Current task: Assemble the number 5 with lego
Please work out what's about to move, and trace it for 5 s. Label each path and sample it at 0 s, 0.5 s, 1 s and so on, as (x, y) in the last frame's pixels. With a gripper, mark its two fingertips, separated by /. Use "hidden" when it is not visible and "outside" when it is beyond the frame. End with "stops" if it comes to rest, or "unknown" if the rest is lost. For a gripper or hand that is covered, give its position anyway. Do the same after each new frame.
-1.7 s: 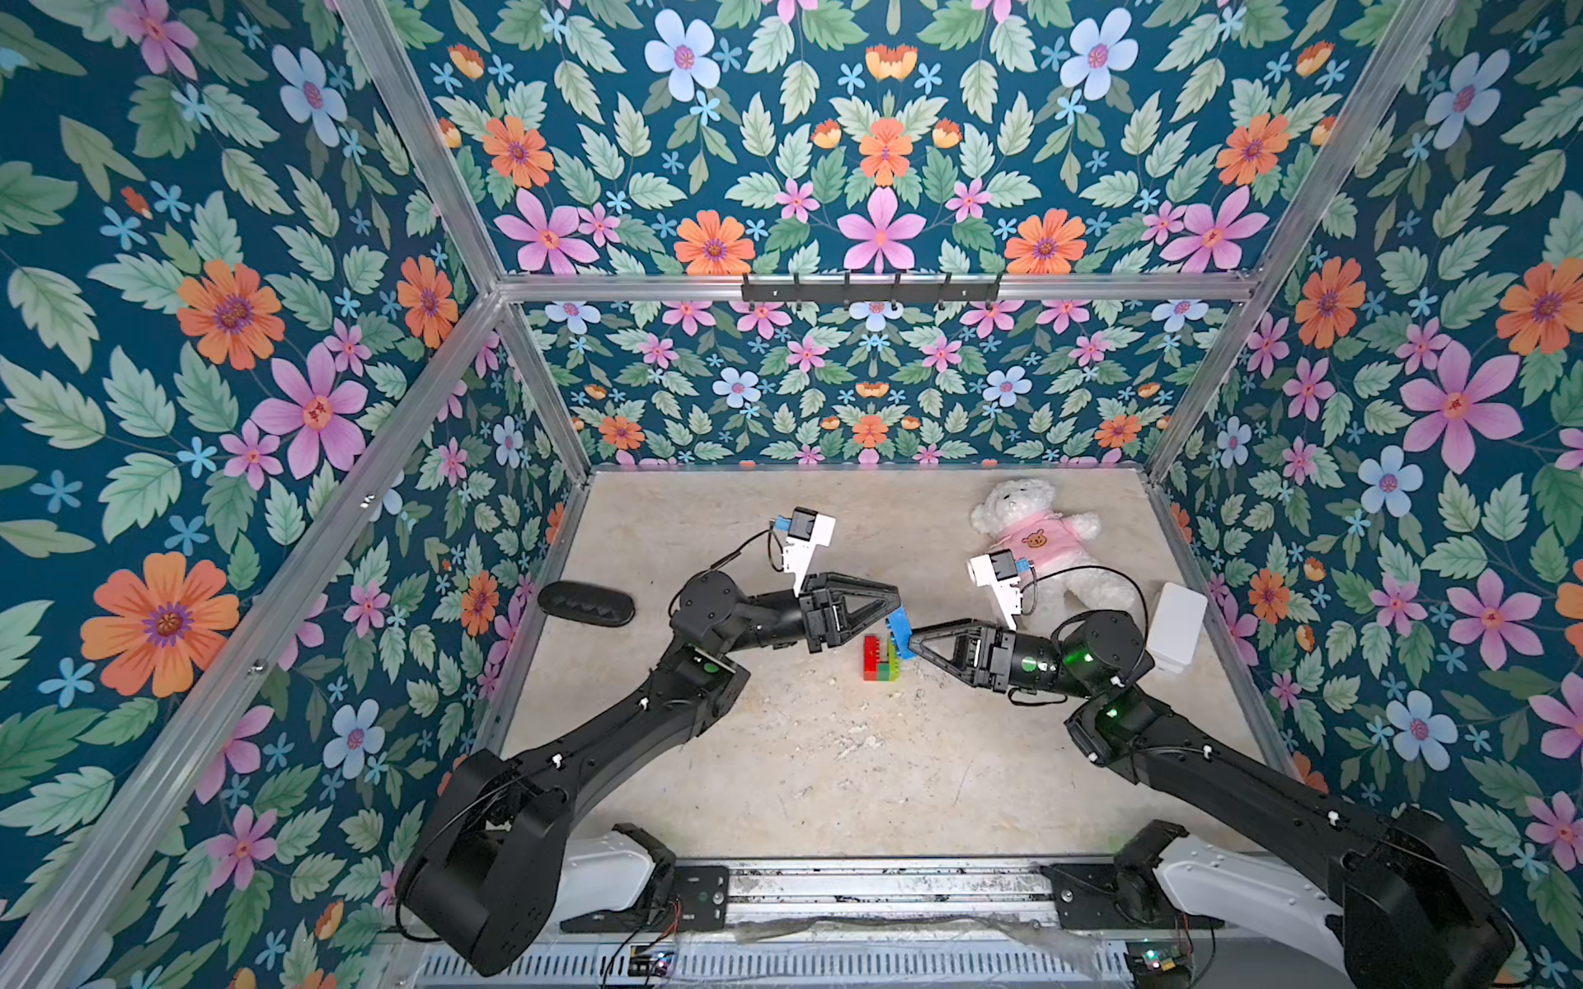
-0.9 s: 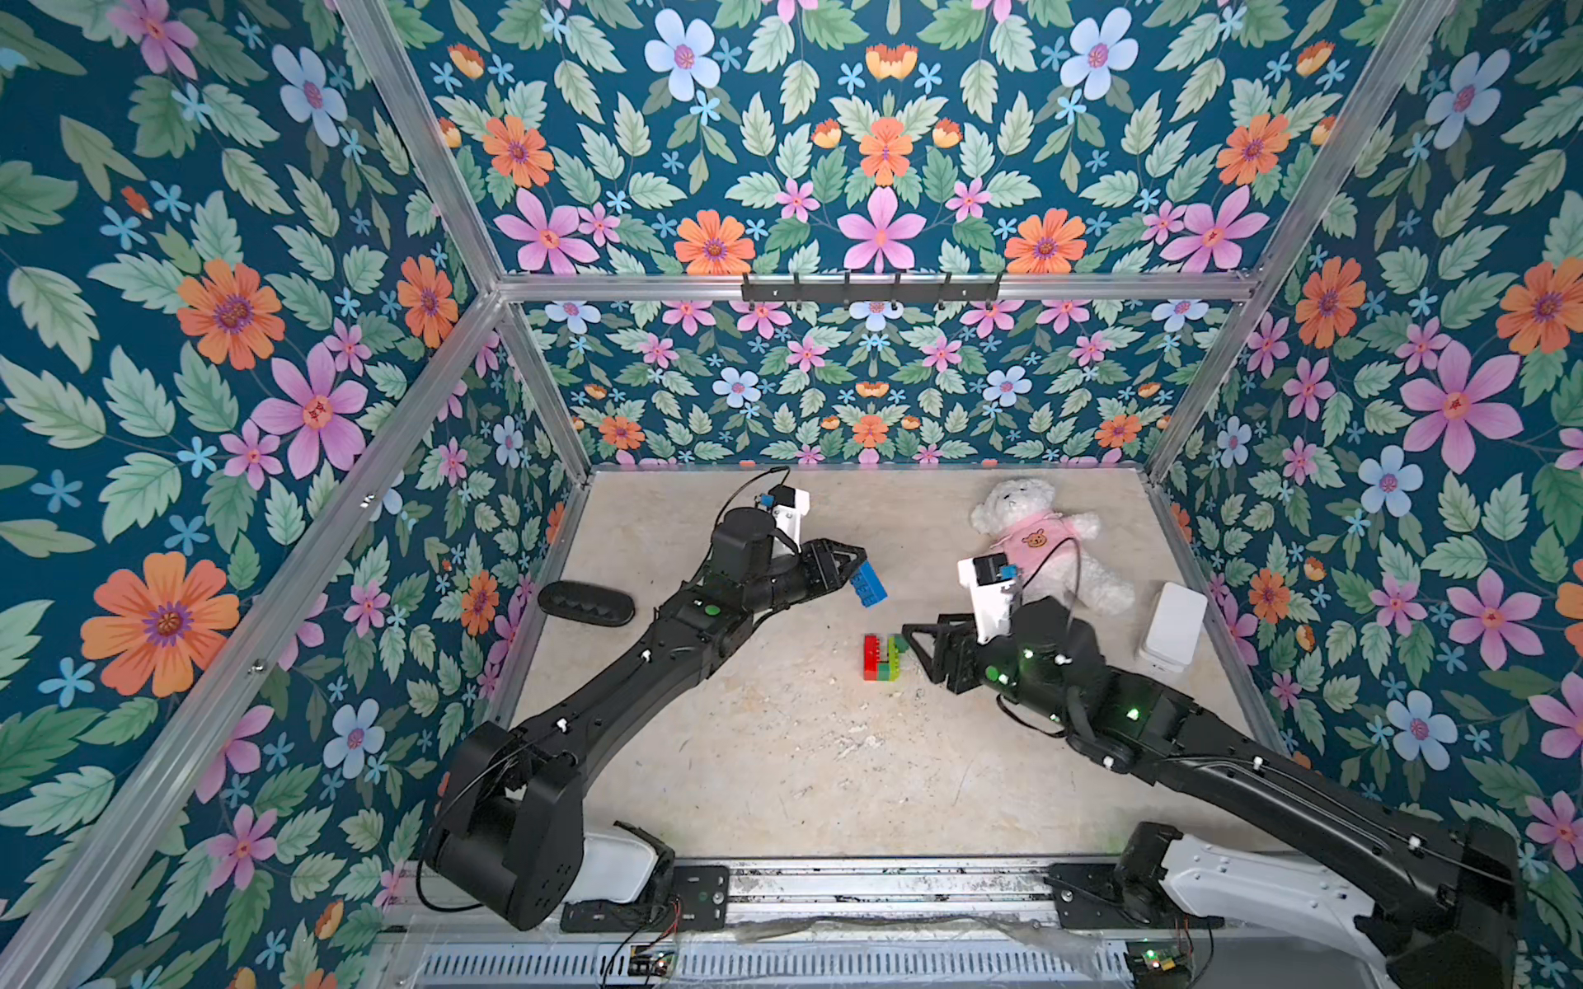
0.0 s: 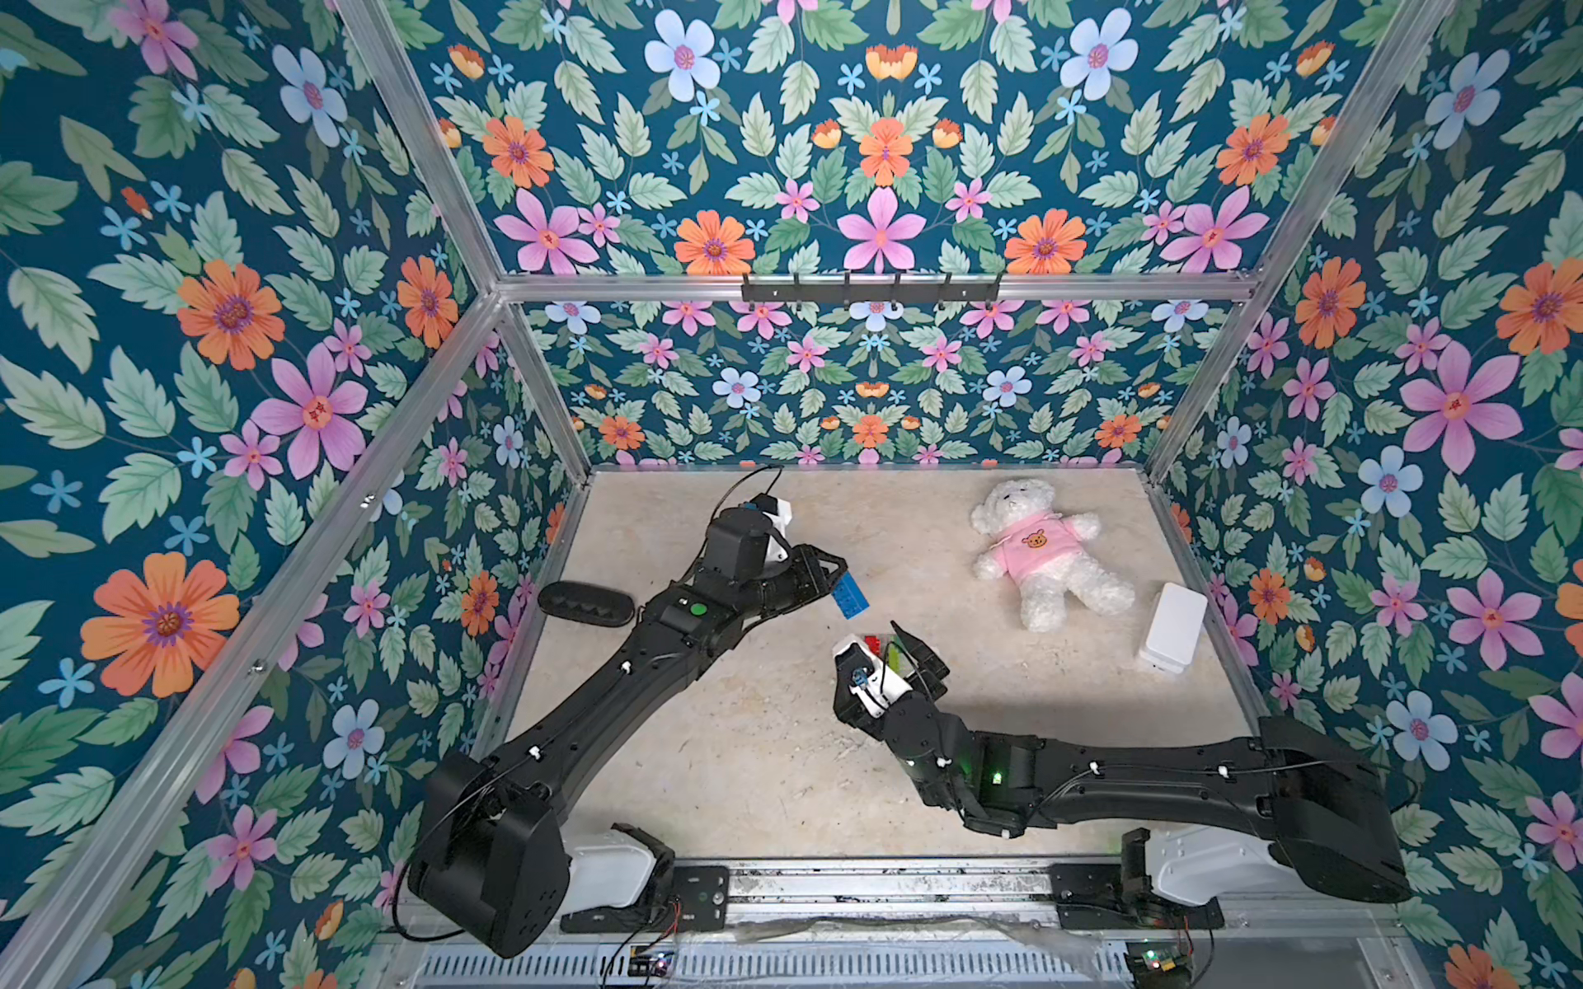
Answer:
blue lego brick: (848, 593) (847, 594) (847, 595) (846, 595) (847, 595) (848, 594) (850, 595) (848, 597) (848, 596) (852, 588) (940, 584)
right gripper: (893, 623)/(856, 650) (881, 604)/(844, 631) (872, 587)/(831, 614) (871, 576)/(827, 604) (884, 575)/(834, 606) (898, 574)/(842, 608) (912, 586)/(860, 622) (884, 586)/(838, 620) (869, 580)/(831, 607) (867, 579)/(843, 597) (943, 588)/(923, 596)

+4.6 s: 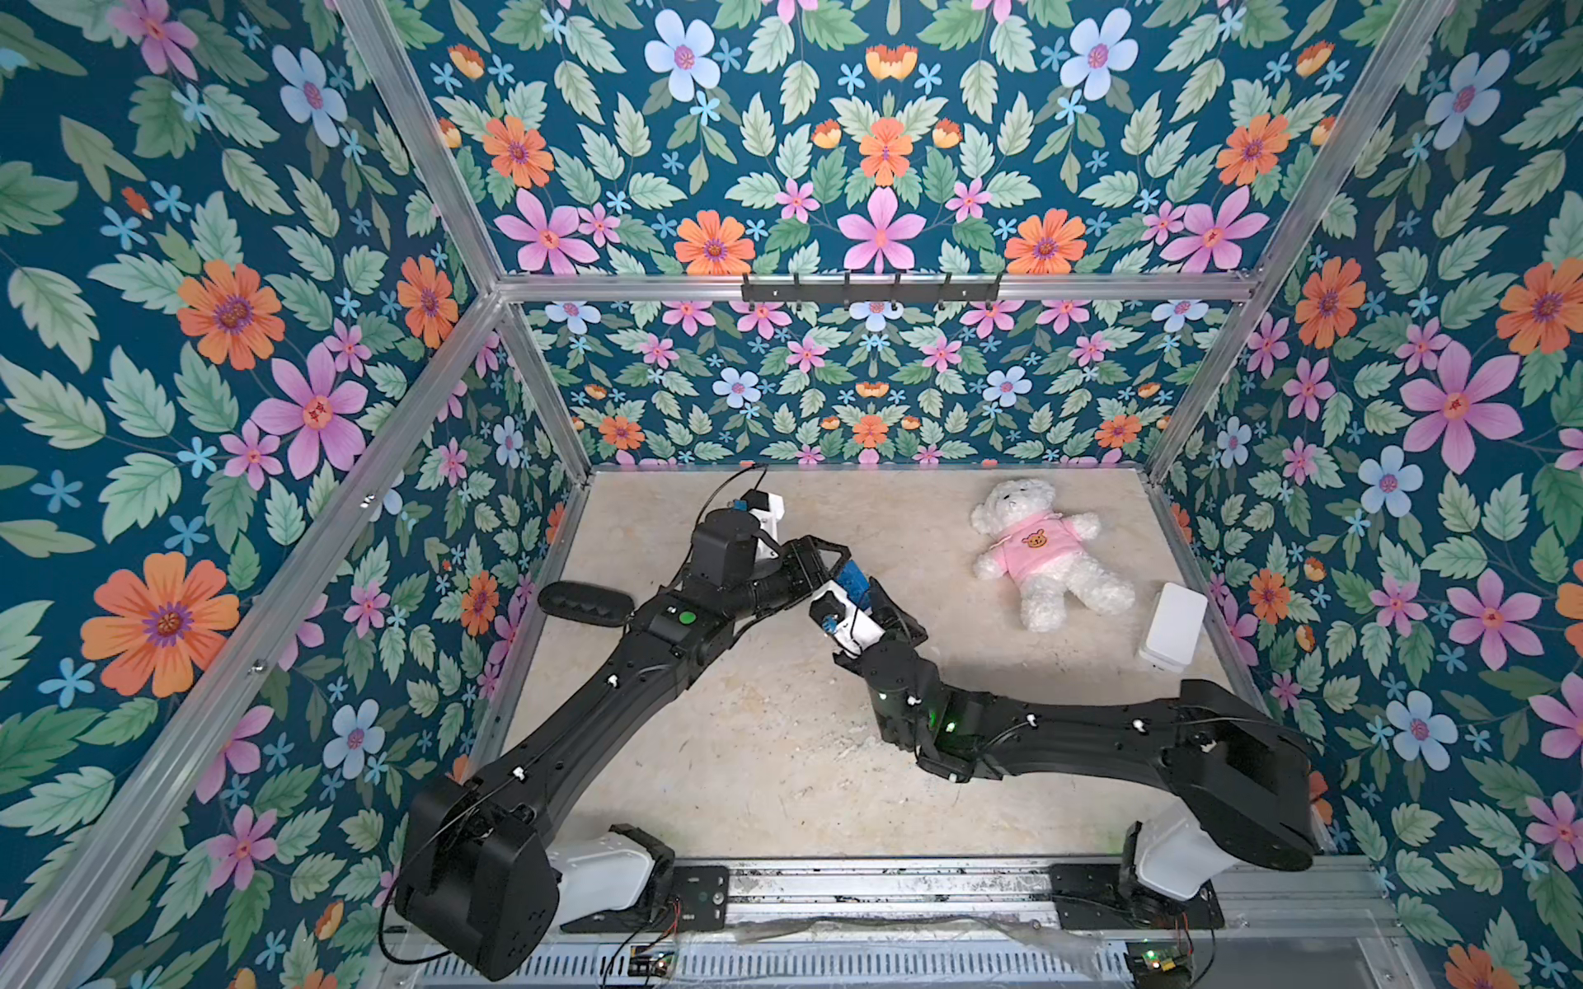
blue lego brick: (853, 586) (962, 584) (955, 655) (938, 672) (930, 680) hidden hidden (962, 675) stops
left gripper: (848, 551)/(841, 571) (834, 579)/(826, 596) (843, 606)/(836, 621) (860, 606)/(853, 619) (872, 606)/(865, 618) stops
right gripper: (868, 579)/(846, 596) (962, 591)/(942, 596) (955, 655)/(940, 660) (933, 674)/(926, 689) (921, 681)/(920, 702) (917, 668)/(918, 687) (913, 648)/(915, 663) (959, 651)/(961, 666) (972, 656)/(973, 674) (963, 661)/(962, 685) (961, 660)/(960, 690)

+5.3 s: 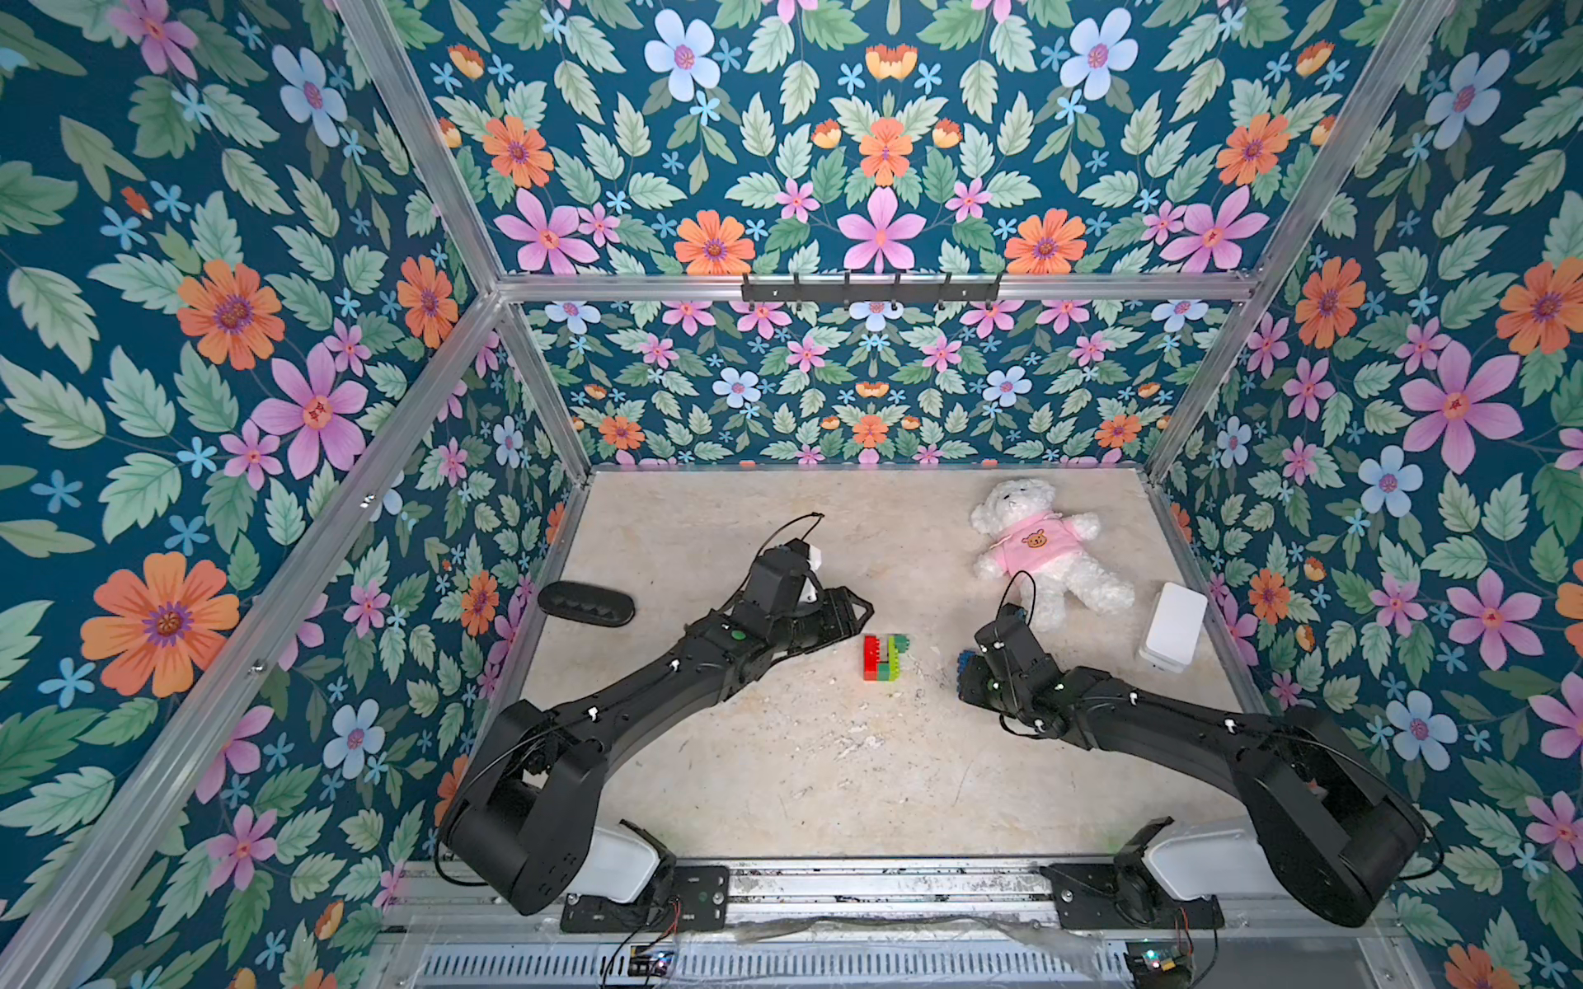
blue lego brick: (965, 673) (940, 626) (927, 628) (920, 628) (909, 626) (894, 627) (894, 628) (897, 628) (932, 644) (937, 662) (926, 667)
left gripper: (873, 606)/(868, 618) (883, 584)/(881, 593) (910, 593)/(906, 605) (925, 596)/(921, 607) (917, 595)/(912, 607) (905, 601)/(895, 615) (907, 606)/(897, 619) (909, 606)/(899, 621) (900, 609)/(891, 622) (882, 622)/(873, 636) (870, 630)/(862, 645)
right gripper: (962, 658)/(962, 690) (945, 630)/(947, 643) (938, 629)/(941, 642) (942, 622)/(943, 633) (929, 629)/(939, 655) (899, 653)/(920, 701) (894, 643)/(908, 690) (894, 639)/(906, 674) (927, 650)/(930, 670) (935, 664)/(938, 682) (926, 668)/(931, 691)

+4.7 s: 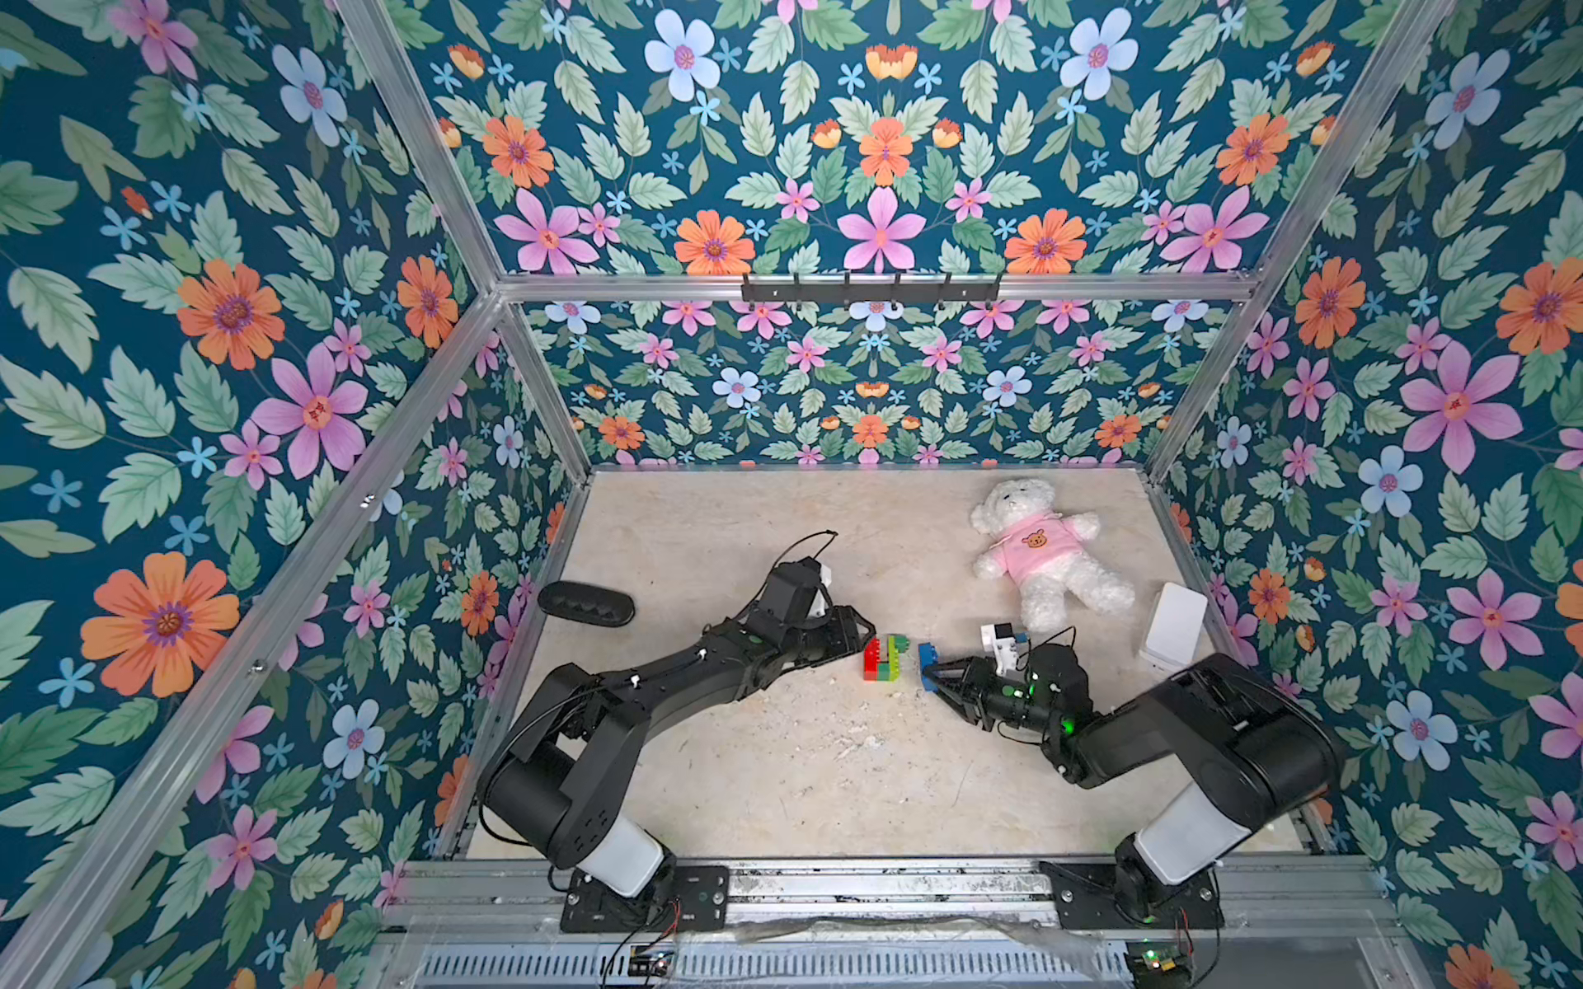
left gripper: (876, 628)/(866, 643) (868, 630)/(860, 645) (866, 630)/(859, 645) (864, 630)/(857, 645) (863, 629)/(856, 644) (863, 628)/(856, 643) (863, 628)/(856, 643) (865, 633)/(858, 646) (886, 615)/(876, 632) (904, 616)/(894, 631) (910, 620)/(898, 635)

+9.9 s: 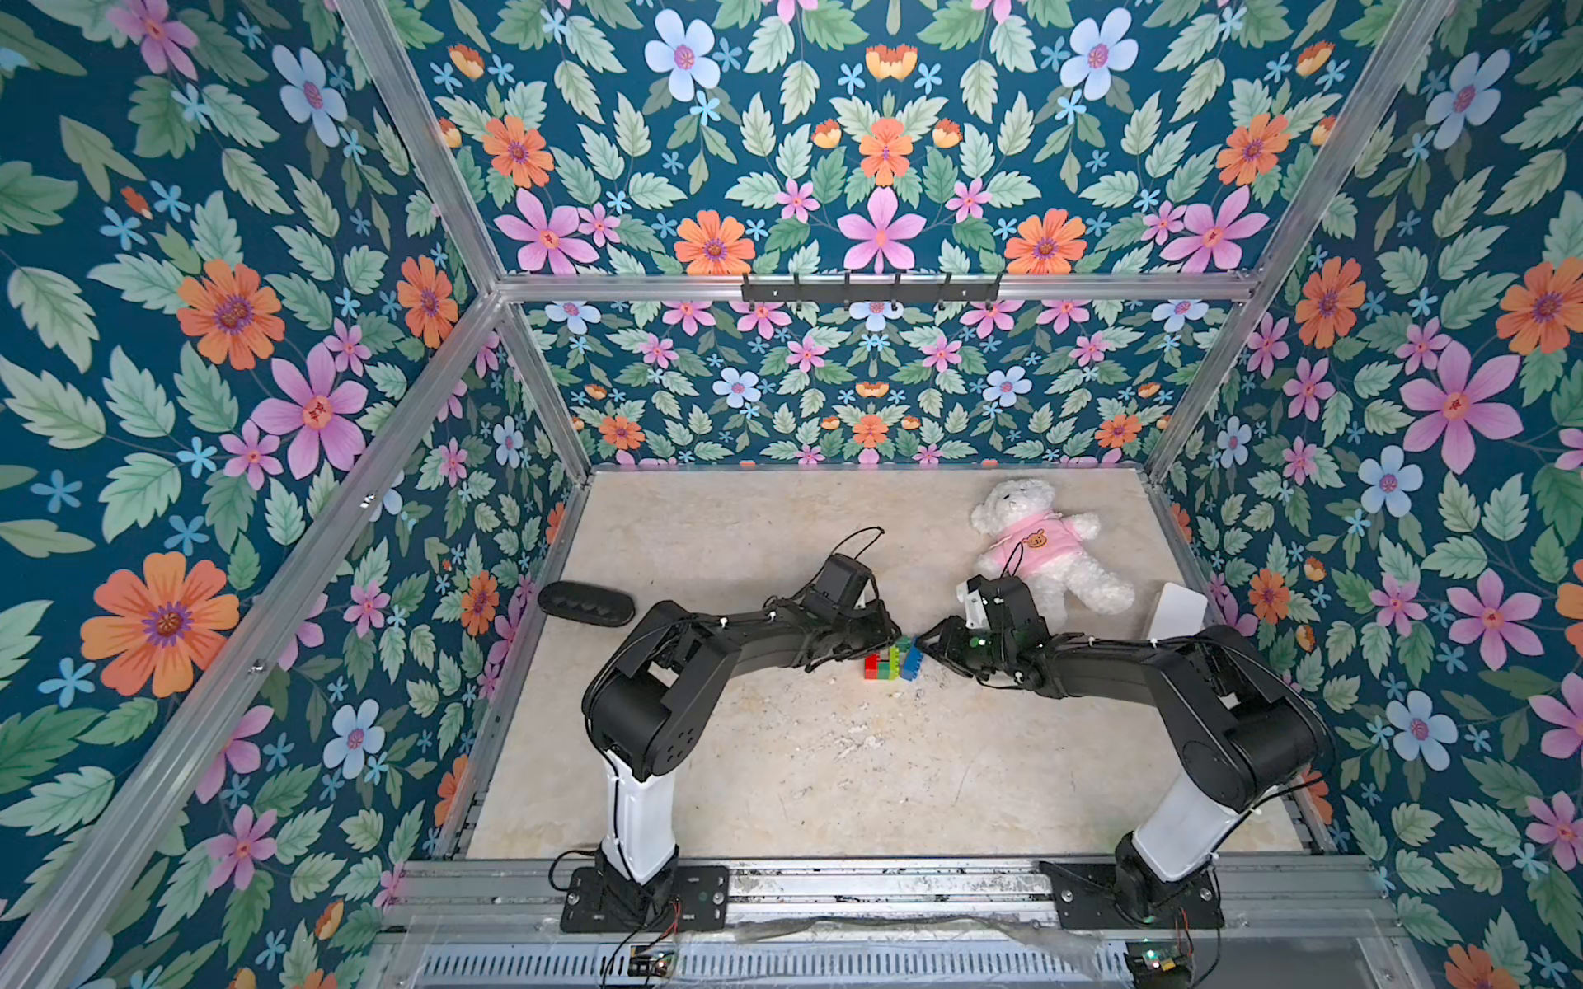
red and green lego assembly: (883, 658) (883, 658) (883, 658) (883, 657) (881, 656) (879, 655) (878, 655) (872, 659) (858, 673) stops
left gripper: (900, 633)/(888, 645) (900, 632)/(888, 645) (900, 630)/(888, 643) (900, 630)/(888, 642) (899, 626)/(888, 639) (898, 621)/(888, 636) (888, 613)/(879, 628) (842, 625)/(834, 641) (797, 650)/(789, 670) (816, 626)/(806, 643) (831, 628)/(821, 643)
right gripper: (913, 640)/(925, 655) (910, 637)/(922, 652) (910, 635)/(920, 650) (910, 636)/(920, 648) (911, 637)/(921, 648) (913, 638)/(922, 648) (907, 631)/(917, 643) (884, 624)/(896, 635) (847, 627)/(861, 635) (886, 628)/(898, 640) (905, 682)/(918, 697)

